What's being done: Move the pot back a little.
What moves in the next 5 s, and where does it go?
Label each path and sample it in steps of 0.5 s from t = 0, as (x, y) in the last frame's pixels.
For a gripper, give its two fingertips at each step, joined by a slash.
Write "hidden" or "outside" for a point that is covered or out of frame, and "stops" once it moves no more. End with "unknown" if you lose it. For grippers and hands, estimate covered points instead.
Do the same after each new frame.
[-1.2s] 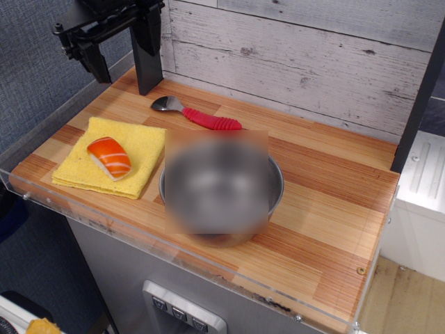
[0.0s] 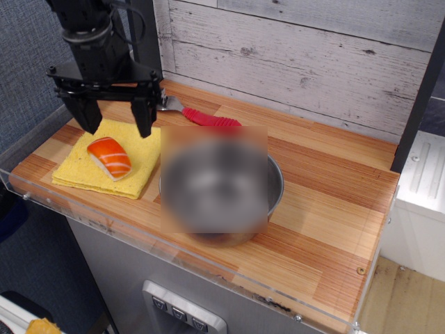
stainless steel pot: (221, 192) (221, 192) (221, 192) (217, 188) (221, 189) (233, 180) (263, 132) (316, 113) (330, 135) (335, 145) (336, 145)
black robot gripper: (92, 134)/(145, 137) (130, 159)/(181, 167) (155, 184)/(203, 195) (158, 196)/(189, 203) (164, 195)/(183, 199) (175, 183)/(186, 186) (198, 135)/(209, 136) (254, 129)/(266, 127) (269, 149)/(282, 147) (275, 159)/(289, 156) (273, 149)/(300, 147)

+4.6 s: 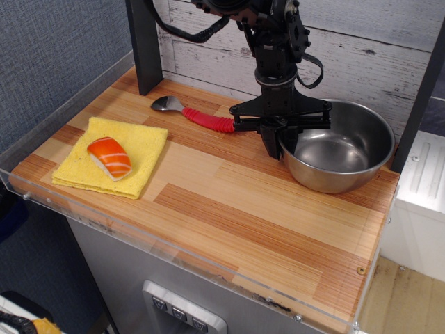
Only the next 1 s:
black robot gripper: (276, 159)/(290, 157) (272, 147)/(303, 144) (268, 134)/(315, 132)

